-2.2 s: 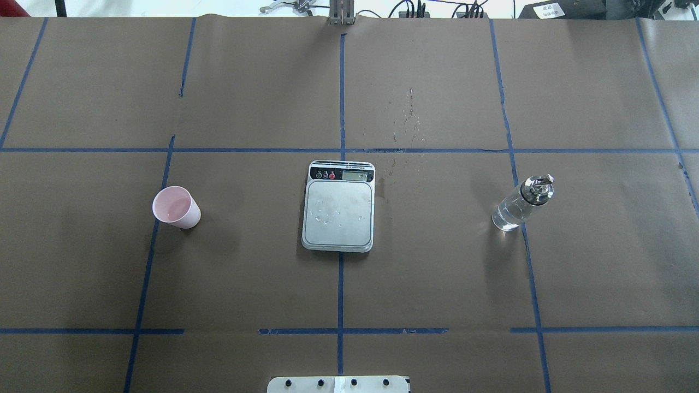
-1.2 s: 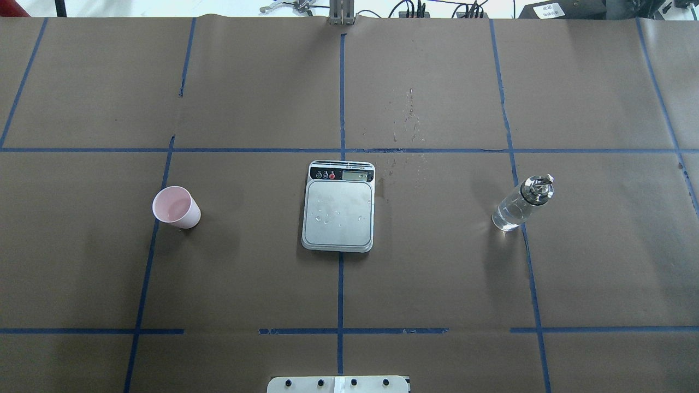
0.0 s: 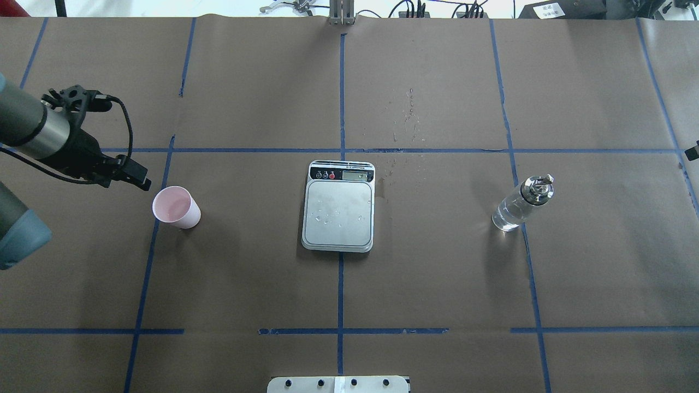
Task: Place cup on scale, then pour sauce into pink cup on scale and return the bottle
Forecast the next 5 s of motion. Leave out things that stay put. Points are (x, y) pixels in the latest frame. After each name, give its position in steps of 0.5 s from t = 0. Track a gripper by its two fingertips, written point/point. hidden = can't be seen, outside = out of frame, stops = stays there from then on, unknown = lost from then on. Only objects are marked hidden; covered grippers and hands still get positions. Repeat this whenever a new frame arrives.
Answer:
pink cup: (177, 207) (177, 207) (180, 207) (222, 197) (263, 188) (302, 185) (326, 193) (336, 196) stops
robot's left gripper: (110, 183)/(147, 187) (135, 197)/(170, 200) (148, 208)/(172, 211) (181, 201)/(182, 200) (237, 175)/(239, 175) (286, 194)/(287, 193) (309, 198)/(311, 197) (318, 202)/(319, 201) (322, 202)/(324, 201) (320, 196)/(340, 191) (290, 171)/(312, 165)
robot's right gripper: (689, 156)/outside (687, 156)/outside (687, 157)/outside (684, 151)/outside (680, 143)/outside (669, 148)/outside (660, 152)/(696, 147) (660, 152)/(696, 147) (659, 153)/(695, 147) (641, 160)/(675, 154) (605, 167)/(643, 168)

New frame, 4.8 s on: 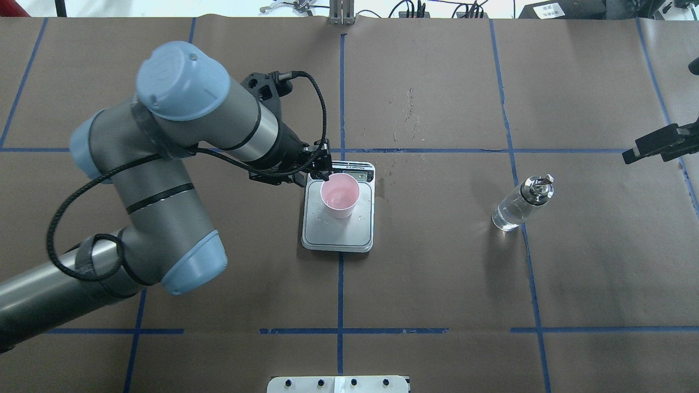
robot's left gripper: (304, 180)/(325, 174) (270, 156)/(292, 149) (244, 128)/(266, 121) (166, 109)/(190, 107) (124, 114)/(150, 115) stops
robot's right gripper: (623, 161)/(658, 158) (573, 189)/(616, 193) (517, 238)/(564, 243) (503, 230)/(549, 237) (504, 228)/(546, 234) (513, 223)/(552, 226) (510, 225)/(554, 225) (508, 227)/(553, 226) (510, 222)/(554, 222) (507, 217)/(550, 217) (504, 212)/(548, 213)

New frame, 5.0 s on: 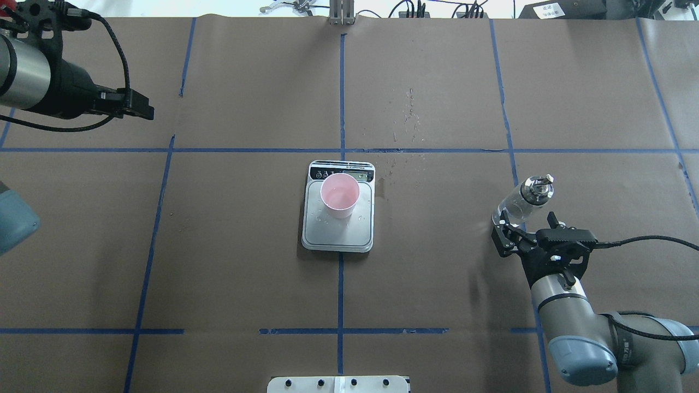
clear glass bottle with metal spout: (522, 204) (522, 204) (522, 204) (522, 204) (521, 201) (511, 193) (477, 184) (440, 174) (418, 163) (414, 159) (421, 158)
robot's right gripper: (504, 213)/(548, 214) (501, 207)/(544, 208) (493, 206)/(535, 206) (494, 203)/(534, 203) (499, 200)/(528, 199) (493, 191)/(522, 188) (450, 183)/(480, 177) (420, 176)/(450, 166) (409, 171)/(436, 157) (414, 166)/(437, 147) (421, 163)/(437, 141)

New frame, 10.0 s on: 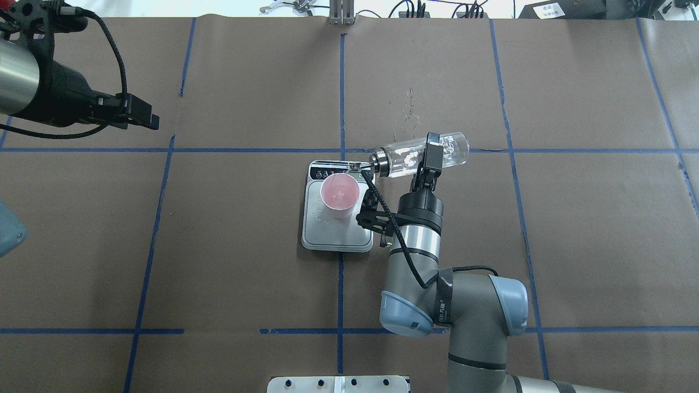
clear glass bottle with metal spout: (418, 155) (416, 164) (415, 164) (453, 161) (502, 166) (520, 177) (522, 182) (521, 185) stops
robot's left gripper: (127, 122)/(156, 123) (128, 122)/(157, 123) (128, 122)/(157, 122) (130, 124)/(159, 125) (121, 125)/(149, 126) (27, 103)/(57, 112) outside/(12, 101) stops
robot's right gripper: (425, 156)/(433, 136) (414, 166)/(436, 151) (401, 167)/(432, 162) (436, 161)/(468, 163) (480, 166)/(510, 171) (496, 173)/(525, 179) (499, 178)/(528, 185) (499, 180)/(528, 187) (501, 184)/(529, 191) (500, 184)/(529, 191) (492, 185)/(531, 196)

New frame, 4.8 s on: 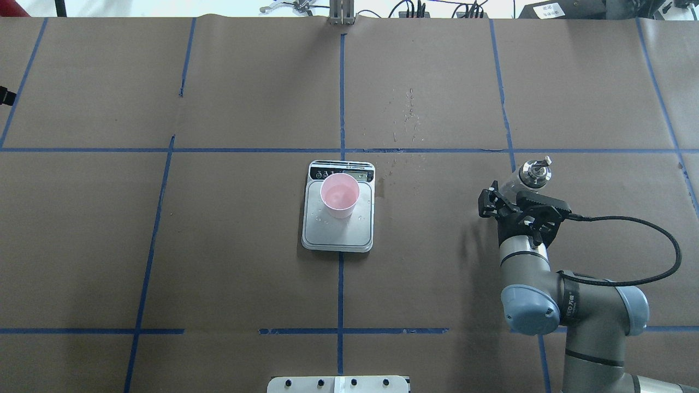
robot's left gripper: outside/(10, 99) outside/(10, 99) outside/(9, 99) outside/(9, 99) outside outside outside outside outside outside outside
robot's right gripper: (496, 185)/(531, 194) (489, 187)/(529, 198) (491, 210)/(532, 218) (506, 249)/(550, 254) (537, 257)/(585, 259) (587, 246)/(634, 242) (681, 209)/outside outside outside outside outside

